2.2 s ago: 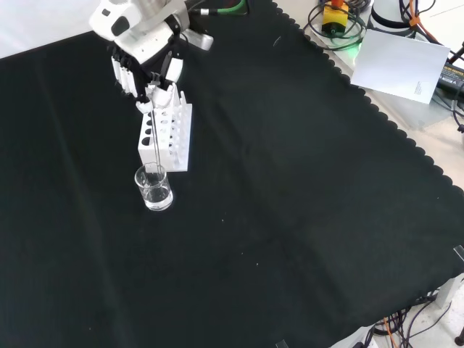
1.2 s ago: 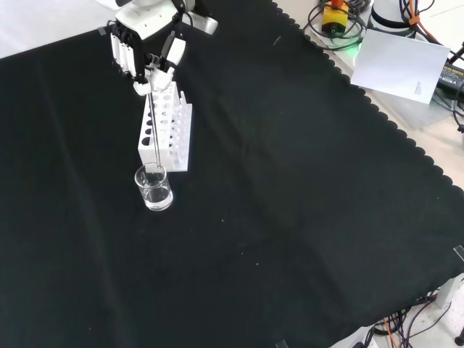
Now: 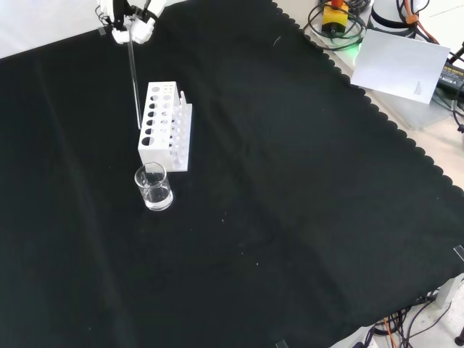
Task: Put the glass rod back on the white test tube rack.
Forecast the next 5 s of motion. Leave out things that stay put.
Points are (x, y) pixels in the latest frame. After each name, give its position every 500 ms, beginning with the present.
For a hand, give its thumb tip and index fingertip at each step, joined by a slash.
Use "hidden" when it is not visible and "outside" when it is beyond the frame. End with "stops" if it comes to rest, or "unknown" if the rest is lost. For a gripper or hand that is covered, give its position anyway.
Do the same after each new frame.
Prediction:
clear glass rod: (134, 78) (132, 63) (127, 48) (124, 41) (124, 41) (131, 39) (139, 36) (140, 29) (151, 29) (150, 34) (150, 38)
white five-fingered robot hand: (136, 34)/(123, 38) (132, 20)/(120, 23) (127, 7)/(115, 9) (123, 1)/(111, 3) (123, 1)/(111, 2) (130, 0)/(119, 1) (139, 0)/(128, 0) (141, 0)/(131, 0) (153, 0)/(142, 0) stops

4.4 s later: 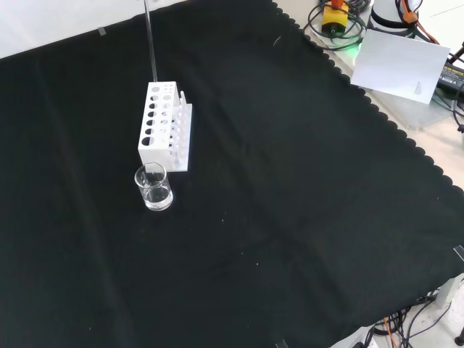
clear glass rod: (150, 33) (150, 37) (149, 43) (146, 54) (144, 59) (144, 65) (145, 71) (146, 77) (147, 81) stops
white five-fingered robot hand: (151, 0)/(140, 0) (150, 0)/(139, 1) (148, 3)/(137, 4) (142, 13)/(131, 16) (138, 18)/(127, 21) (139, 24)/(128, 27) (139, 31)/(128, 35) (140, 38)/(129, 43) (140, 43)/(130, 48) (142, 46)/(132, 50) (144, 47)/(134, 52)

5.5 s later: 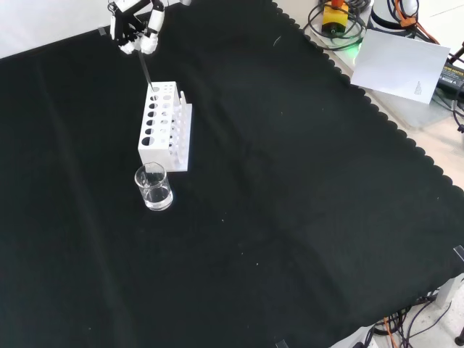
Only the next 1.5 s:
white five-fingered robot hand: (145, 46)/(129, 50) (142, 45)/(124, 48) (142, 38)/(123, 41) (143, 29)/(123, 32)

